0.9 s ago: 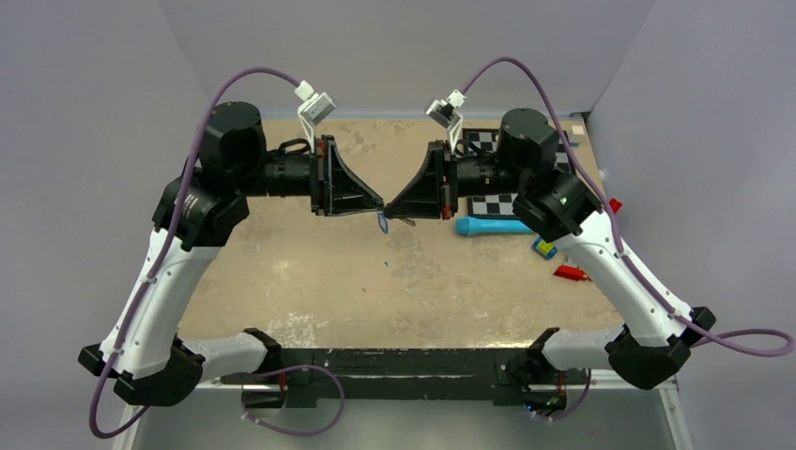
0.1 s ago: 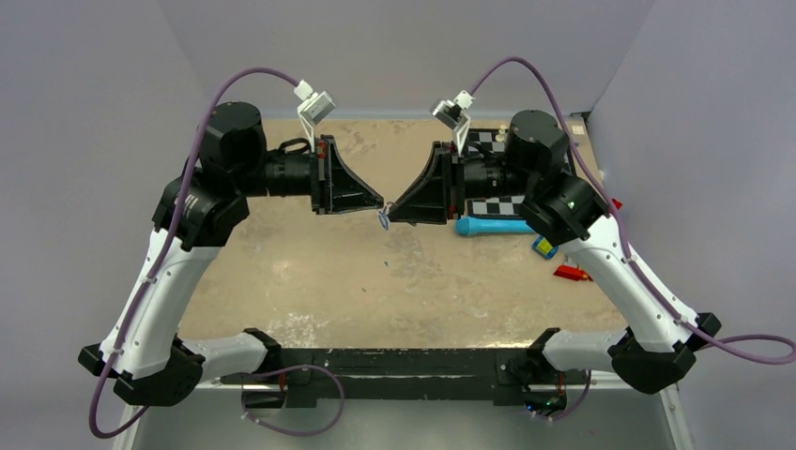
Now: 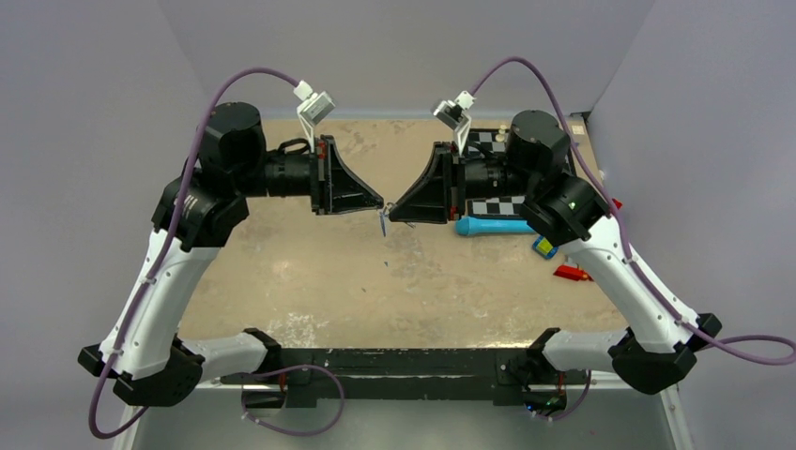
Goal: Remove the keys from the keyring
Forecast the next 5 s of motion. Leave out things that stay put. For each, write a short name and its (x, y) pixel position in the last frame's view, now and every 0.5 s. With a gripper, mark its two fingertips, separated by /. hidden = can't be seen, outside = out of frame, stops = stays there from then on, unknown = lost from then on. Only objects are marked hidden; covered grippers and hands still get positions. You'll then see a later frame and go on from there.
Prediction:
robot's left gripper: (383, 200)/(383, 200) (381, 200)/(381, 200) (381, 200)/(381, 200) (380, 198)/(381, 199) (380, 199)/(380, 199) (372, 196)/(372, 196) (373, 185)/(378, 189) (385, 207)/(387, 210) (385, 212)/(385, 212) (380, 203)/(381, 203) (380, 197)/(380, 197)

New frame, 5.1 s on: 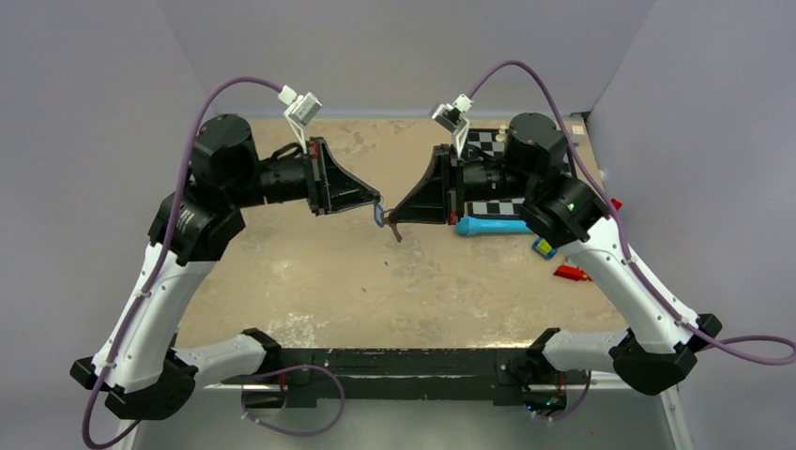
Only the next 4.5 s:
blue key tag: (378, 215) (342, 216) (325, 224) stops
metal key with keyring: (394, 226) (400, 218) (415, 229) (416, 233) (414, 233) (401, 228) stops
robot's left gripper: (379, 194)/(379, 194) (338, 200)/(339, 200) (323, 217)/(324, 216) (304, 217)/(331, 210) (296, 204)/(332, 193) (289, 231)/(325, 219) (286, 235)/(322, 223) (286, 235)/(322, 223) (281, 228)/(317, 218) (276, 230)/(312, 221)
robot's right gripper: (390, 214)/(390, 214) (400, 207)/(400, 207) (415, 218)/(415, 218) (419, 224)/(419, 224) (413, 225)/(413, 225) (399, 217)/(399, 217) (392, 229)/(398, 229) (391, 217)/(411, 217) (425, 193)/(447, 189) (461, 189)/(488, 187)

